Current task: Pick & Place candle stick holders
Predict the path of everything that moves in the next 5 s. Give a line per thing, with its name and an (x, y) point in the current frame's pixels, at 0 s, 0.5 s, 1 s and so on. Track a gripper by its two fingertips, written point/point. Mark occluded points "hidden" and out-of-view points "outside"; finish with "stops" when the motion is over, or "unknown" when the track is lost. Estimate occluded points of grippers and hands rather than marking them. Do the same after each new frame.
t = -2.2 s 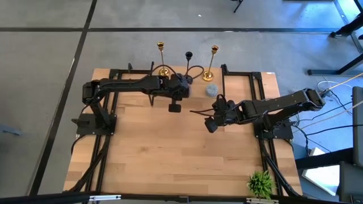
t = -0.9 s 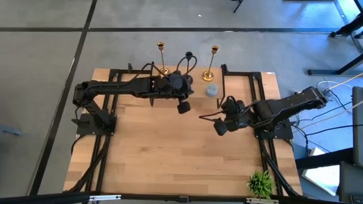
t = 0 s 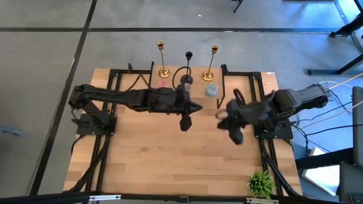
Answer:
robot's left gripper: (202, 107)/(202, 107) (196, 108)/(196, 108) (193, 110)/(193, 110) (197, 108)/(197, 108) (197, 102)/(197, 102) (195, 94)/(195, 94) (195, 93)/(195, 93) (196, 93)/(196, 93) (196, 95)/(196, 95) (198, 99)/(198, 99) (200, 101)/(200, 101)
robot's right gripper: (217, 127)/(218, 124) (236, 125)/(236, 125) (234, 125)/(234, 125) (227, 121)/(227, 121) (228, 121)/(228, 121) (231, 121)/(231, 121) (230, 122)/(230, 122) (226, 125)/(226, 125) (224, 122)/(224, 122) stops

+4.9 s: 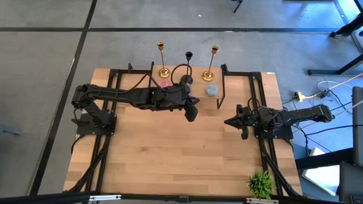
robot's left gripper: (199, 100)/(199, 100) (201, 106)/(201, 106) (193, 109)/(193, 109) (187, 90)/(187, 90) (181, 64)/(181, 64) (182, 67)/(182, 67) (182, 75)/(182, 75) (171, 90)/(171, 90) (150, 96)/(150, 96) (146, 101)/(146, 101) (146, 106)/(146, 106)

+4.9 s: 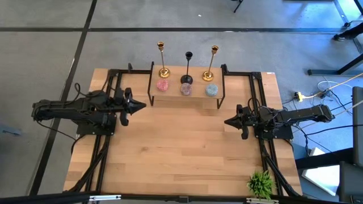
robot's left gripper: (147, 105)/(147, 105) (143, 105)/(143, 105) (141, 109)/(141, 109) (144, 113)/(144, 113) (145, 118)/(145, 118) stops

